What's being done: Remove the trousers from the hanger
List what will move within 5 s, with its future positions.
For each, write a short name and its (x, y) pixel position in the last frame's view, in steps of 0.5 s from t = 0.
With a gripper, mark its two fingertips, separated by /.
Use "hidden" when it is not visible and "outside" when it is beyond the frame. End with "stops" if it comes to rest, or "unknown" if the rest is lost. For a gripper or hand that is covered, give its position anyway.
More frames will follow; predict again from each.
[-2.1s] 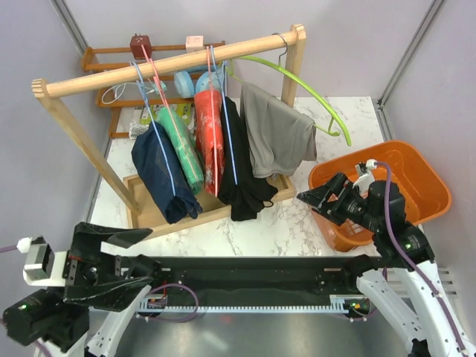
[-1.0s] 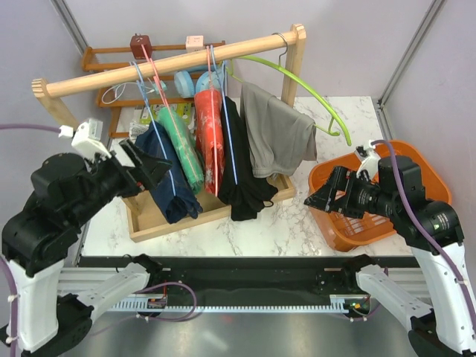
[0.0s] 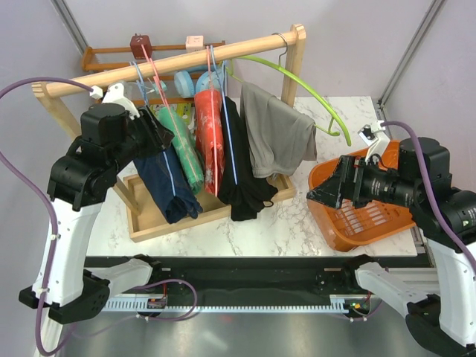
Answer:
dark blue jeans: (164, 174) (164, 175) (163, 175) (163, 180) (168, 201) (168, 220) (160, 238) (155, 251) (160, 253) (162, 247) (160, 242)
light blue wire hanger: (153, 126) (152, 126) (147, 125) (139, 130) (136, 150) (131, 169) (125, 190) (124, 201) (128, 204) (132, 209) (132, 215)
green tie-dye trousers: (181, 150) (181, 150) (180, 152) (179, 154) (178, 157) stops
robot's left gripper: (159, 137)/(172, 132) (166, 133)/(166, 133) (163, 131)/(163, 131) (157, 139)/(157, 139) (159, 166)/(159, 166) (154, 175)/(154, 175) (146, 192)/(146, 192) (146, 203)/(146, 203) (148, 205)/(148, 205) (151, 208)/(151, 208) (151, 215)/(151, 215)
robot's right gripper: (308, 193)/(327, 191) (309, 184)/(330, 181) (309, 182)/(330, 178) (306, 181)/(323, 174) (281, 191)/(296, 182) (224, 256)/(242, 228) (190, 295)/(212, 257) (172, 293)/(195, 258) (172, 284)/(191, 258) (172, 267)/(191, 246) (175, 254)/(182, 248)

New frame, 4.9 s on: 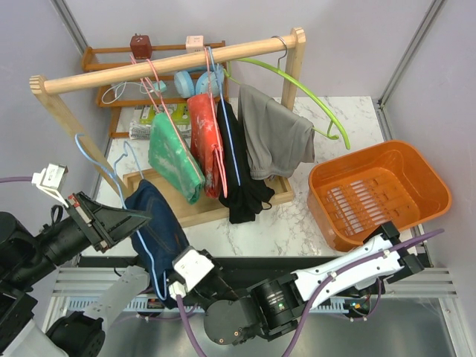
dark blue jeans: (159, 242) (164, 239) (168, 237) (173, 220) (202, 212) (234, 231) (262, 248) (245, 228) (243, 219) (240, 226) (237, 232)
light blue wire hanger: (132, 213) (132, 221) (136, 231) (139, 240) (146, 239) (148, 234) (150, 228) (152, 227) (151, 228) (154, 229) (157, 230)
red tie-dye trousers: (205, 144) (205, 144) (205, 144) (205, 144) (205, 144) (205, 144) (205, 143) (202, 135) (195, 127) (199, 132) (203, 138)
robot's left gripper: (152, 213)/(152, 213) (151, 223)/(151, 223) (154, 236)/(154, 236) (155, 244)/(155, 244) (158, 245)/(158, 245) (160, 234)/(160, 234) (163, 228)/(163, 228) (165, 226)/(165, 226) (164, 228)/(164, 228) (168, 228)/(168, 228) (169, 229)/(169, 229)
robot's right gripper: (171, 258)/(186, 244) (176, 245)/(176, 245) (171, 236)/(171, 236) (184, 208)/(184, 208) (218, 215)/(218, 215) (266, 266)/(266, 266) (275, 236)/(275, 236) (246, 222)/(246, 222) (251, 202)/(251, 202) (271, 210)/(271, 210) (246, 215)/(246, 215)

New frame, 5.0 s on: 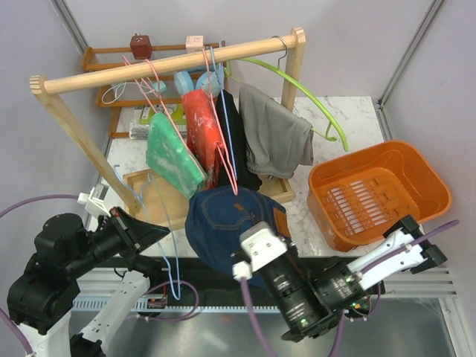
dark blue jeans: (238, 233) (212, 222) (207, 221) (225, 245) (239, 231) (256, 224) (282, 217) (304, 209) (306, 192) (322, 172) (382, 174)
light blue wire hanger: (157, 230) (148, 230) (146, 229) (147, 198) (148, 199) (157, 206) (165, 210) (170, 213) stops
robot's left gripper: (169, 229)/(169, 229) (158, 232)/(158, 232) (161, 232)/(161, 232) (161, 212)/(162, 212) (164, 205)/(164, 205) (169, 209)/(169, 209) (181, 213)/(181, 213) (184, 216)/(184, 216) (185, 216)/(185, 216) (184, 219)/(184, 219) (187, 216)/(187, 216)
robot's right gripper: (249, 213)/(249, 213) (194, 246)/(194, 246) (215, 198)/(215, 198) (236, 224)/(236, 224) (247, 208)/(247, 208) (281, 195)/(281, 195) (293, 185)/(293, 185) (335, 175)/(335, 175) (338, 161)/(338, 161) (361, 128)/(361, 128) (419, 138)/(419, 138)

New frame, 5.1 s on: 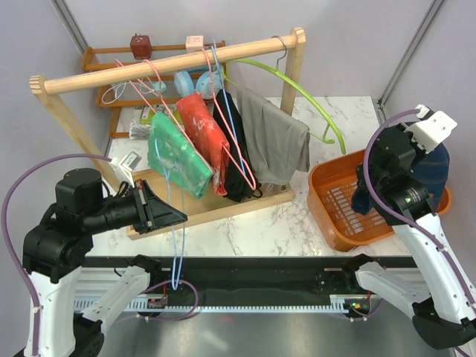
dark blue jeans: (404, 177) (357, 187) (364, 198) (370, 199) stops
light blue wire hanger: (173, 214) (165, 209) (161, 197) (158, 162) (150, 145) (138, 130) (137, 134) (133, 137) (125, 134) (116, 141) (125, 136)
robot's left gripper: (187, 216)/(187, 216) (179, 212)/(179, 212) (175, 204)/(175, 204) (180, 162)/(180, 162) (164, 146)/(164, 146) (156, 129)/(157, 129) (150, 136)/(150, 136) (143, 142)/(144, 141) (131, 166)/(140, 158) (149, 134)/(155, 128) (163, 125)/(175, 115)
robot's right gripper: (421, 140)/(421, 140) (382, 161)/(399, 171) (348, 169)/(378, 182) (322, 170)/(351, 171) (311, 172)/(338, 167) (303, 168)/(328, 161) (300, 165)/(326, 157) (300, 166)/(325, 157) (299, 166)/(324, 158) (301, 169)/(326, 164) (309, 171)/(334, 169)

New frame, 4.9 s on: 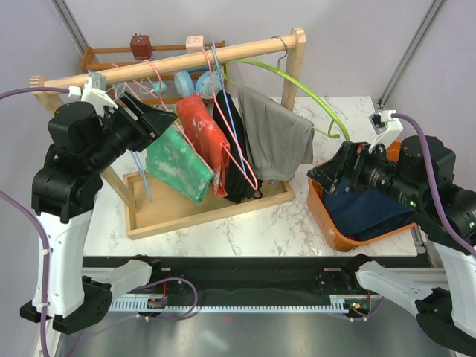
light blue wire hanger: (125, 136) (125, 132) (128, 126) (127, 127) (123, 129) (117, 130) (110, 127) (116, 123) (117, 124) (115, 126) (114, 129)
green tie-dye trousers: (177, 160) (177, 160) (175, 155) (173, 166) (177, 168) (183, 169) (183, 182) (182, 194) (187, 207) (190, 211) (191, 213)
pink wire hanger: (165, 118) (165, 117) (164, 113) (162, 118) (163, 118) (166, 114) (163, 123) (155, 138) (156, 146) (160, 149) (164, 152)
robot's left gripper: (163, 124)/(175, 115) (170, 121)/(181, 114) (179, 119)/(184, 116) (178, 124)/(178, 124) (174, 118)/(174, 118) (177, 119)/(177, 119) (173, 126)/(173, 126) (167, 145)/(167, 145) (169, 154)/(169, 154) (174, 160)/(174, 160) (176, 162)/(176, 162)
robot's right gripper: (309, 171)/(333, 169) (307, 174)/(331, 172) (296, 172)/(318, 168) (296, 171)/(318, 167) (290, 165)/(308, 157) (269, 138)/(275, 124) (195, 187)/(209, 162) (201, 245)/(216, 207) (204, 263)/(217, 226) (201, 259)/(219, 225) (193, 269)/(210, 229)

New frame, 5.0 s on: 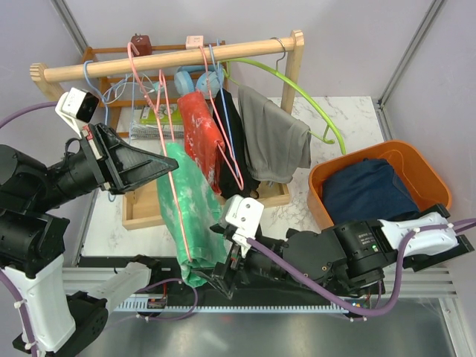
light blue wire hanger: (114, 129) (113, 129) (117, 129) (120, 126) (123, 125) (122, 126) (119, 129) (114, 129) (115, 126) stops
green tie-dye trousers: (191, 213) (190, 214) (192, 203) (191, 199) (192, 196) (190, 192) (188, 192) (199, 170) (223, 162) (261, 180) (273, 255)
pink wire hanger: (164, 152) (164, 152) (164, 152) (164, 151) (164, 151) (161, 155) (161, 161) (162, 176) (165, 189) (168, 180) (184, 155)
robot's left gripper: (176, 162)/(176, 162) (175, 162)/(175, 162) (177, 162)/(177, 162) (178, 162)/(178, 162) (175, 162)/(175, 162) (173, 165)/(173, 165) (172, 169)/(172, 169) (175, 179)/(175, 179) (177, 195)/(177, 195) (179, 184)/(179, 184) (195, 157)/(195, 157)
robot's right gripper: (193, 269)/(210, 229) (187, 259)/(209, 219) (194, 233)/(220, 205) (194, 227)/(220, 207) (190, 216)/(210, 200) (200, 198)/(203, 196) (198, 189)/(199, 189) (217, 161)/(218, 161) (240, 148)/(240, 147) (285, 167)/(285, 166) (281, 239)/(281, 238)

